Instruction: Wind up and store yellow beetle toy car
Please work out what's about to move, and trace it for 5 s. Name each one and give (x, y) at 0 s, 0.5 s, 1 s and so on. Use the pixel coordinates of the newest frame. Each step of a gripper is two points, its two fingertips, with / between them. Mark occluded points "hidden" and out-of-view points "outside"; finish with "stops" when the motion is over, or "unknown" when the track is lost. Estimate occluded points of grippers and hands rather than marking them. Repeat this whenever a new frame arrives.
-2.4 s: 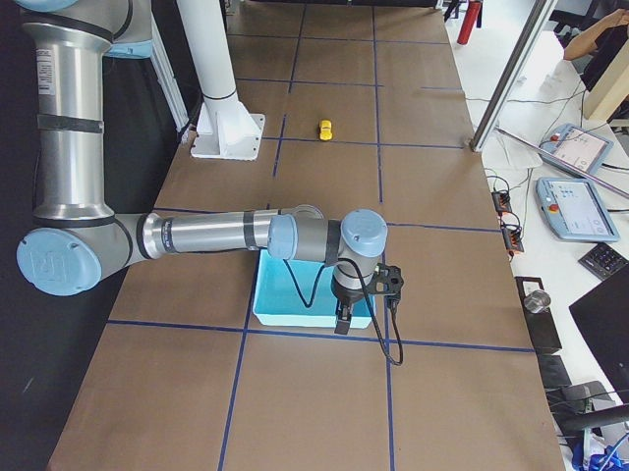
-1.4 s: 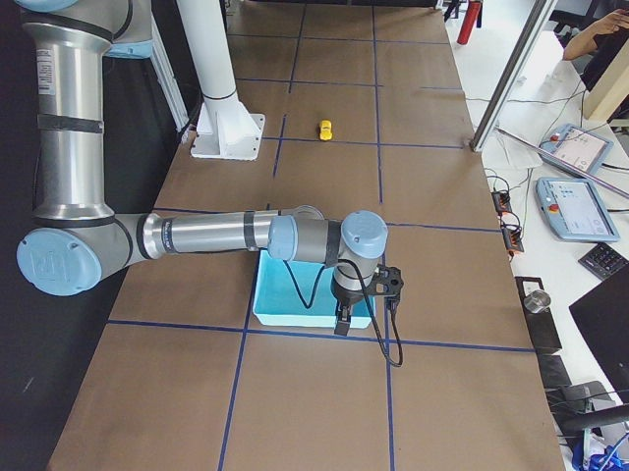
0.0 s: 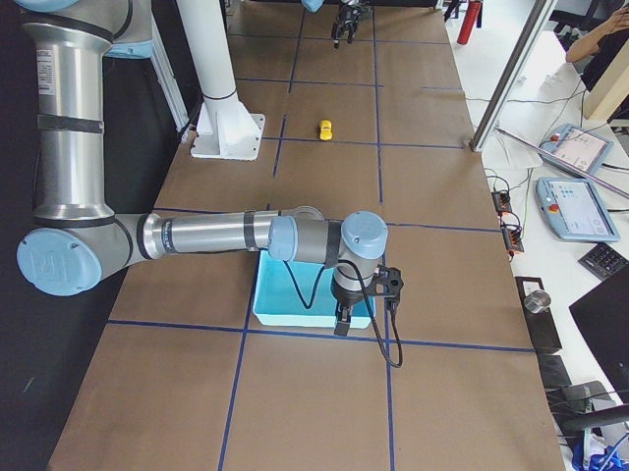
robot's left gripper: (339, 62)/(324, 64) (324, 89)/(306, 88) (329, 105)/(311, 104) (339, 114)/(317, 111) (340, 122)/(318, 119) (335, 131)/(314, 128) (335, 136)/(315, 133) (334, 137)/(314, 135) (334, 136)/(313, 135) (331, 136)/(315, 134) (331, 131)/(320, 130)

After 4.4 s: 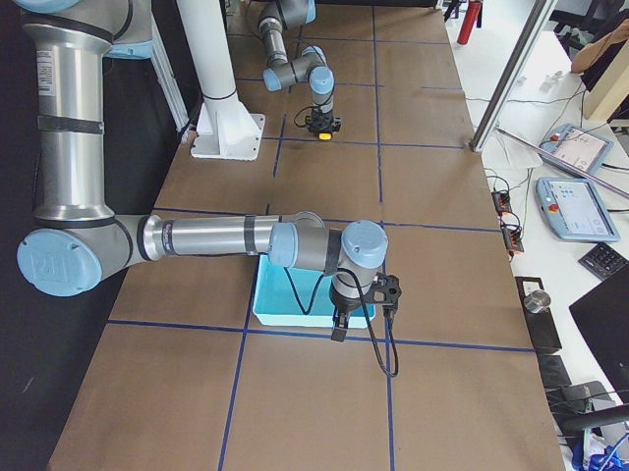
yellow beetle toy car: (324, 130) (328, 124) (333, 120) (336, 122) (337, 129) stops
robot's left gripper: (332, 136)/(314, 134) (330, 131)/(319, 131) (343, 126)/(331, 126) (346, 135)/(334, 135) (342, 140)/(330, 139) stops

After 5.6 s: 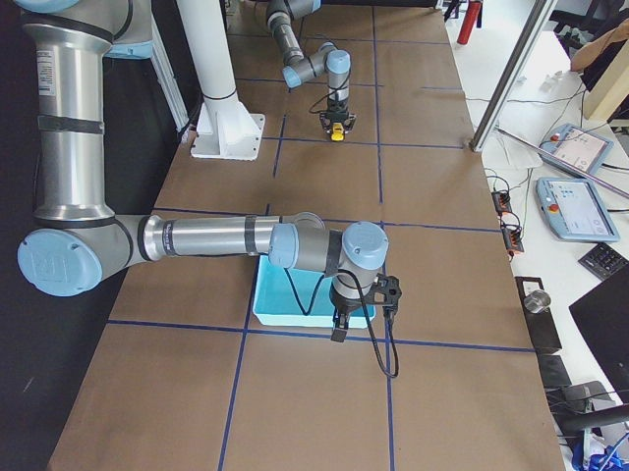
yellow beetle toy car: (337, 132) (338, 129) (338, 127) (338, 125) (338, 122) (338, 118) (338, 117) (337, 123) (336, 128) (333, 165) (327, 233)
robot's left gripper: (342, 138)/(331, 138) (342, 135)/(330, 135) (343, 134)/(331, 133) (342, 131)/(331, 131) (342, 128)/(331, 128) (343, 125)/(332, 125) (342, 122)/(331, 122) (342, 121)/(331, 121) (344, 120)/(329, 120) stops

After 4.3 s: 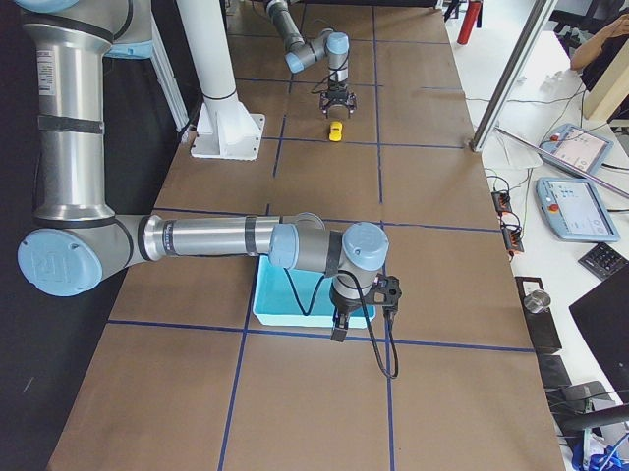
yellow beetle toy car: (335, 132) (329, 206) (327, 233) (327, 232) hidden hidden hidden (327, 232) stops
robot's left gripper: (347, 118)/(327, 118) (348, 118)/(328, 118) (348, 118)/(328, 118) (350, 116)/(330, 116) (357, 98)/(337, 99) (363, 72)/(345, 73) (360, 38)/(347, 41) (357, 18)/(347, 23) (354, 6)/(352, 14) outside/(350, 4) outside/(349, 1)
robot's right gripper: (341, 301)/(336, 334) (341, 300)/(336, 334) (341, 300)/(336, 334) (341, 299)/(337, 333) (345, 292)/(341, 326) (352, 280)/(352, 313) (354, 259)/(360, 289) (345, 222)/(358, 247) (330, 199)/(350, 216) (318, 201)/(344, 208) (316, 209)/(342, 212)

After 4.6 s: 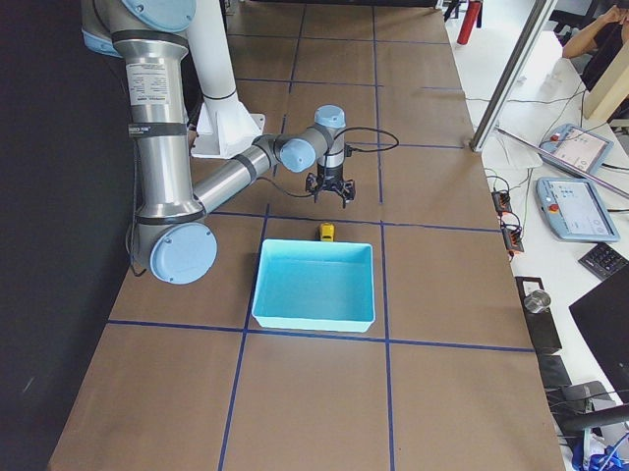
yellow beetle toy car: (327, 232) (327, 232) (327, 232) (327, 232) (326, 232) (323, 236) (318, 243) (314, 250) (311, 262) (310, 278) (309, 295)
robot's right gripper: (317, 202)/(343, 207) (316, 212)/(342, 215) (313, 221)/(339, 224) (311, 227)/(336, 231) (310, 231)/(335, 234) (317, 230)/(330, 232) (320, 206)/(334, 207) (311, 224)/(326, 225) (304, 267)/(319, 269) (301, 292)/(316, 294) (302, 292)/(317, 294)

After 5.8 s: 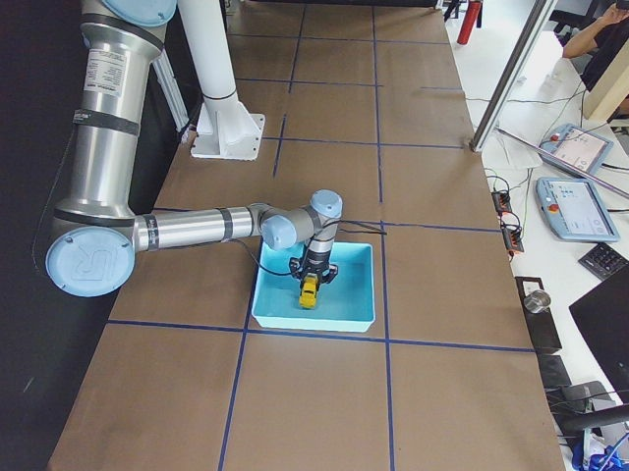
robot's right gripper: (302, 286)/(316, 288) (301, 286)/(317, 289) (297, 270)/(326, 274) (297, 259)/(327, 265) (293, 279)/(321, 297) (285, 293)/(299, 324) (299, 293)/(289, 327) (307, 297)/(294, 331) (308, 305)/(298, 339) (311, 312)/(302, 347) (318, 310)/(310, 344)

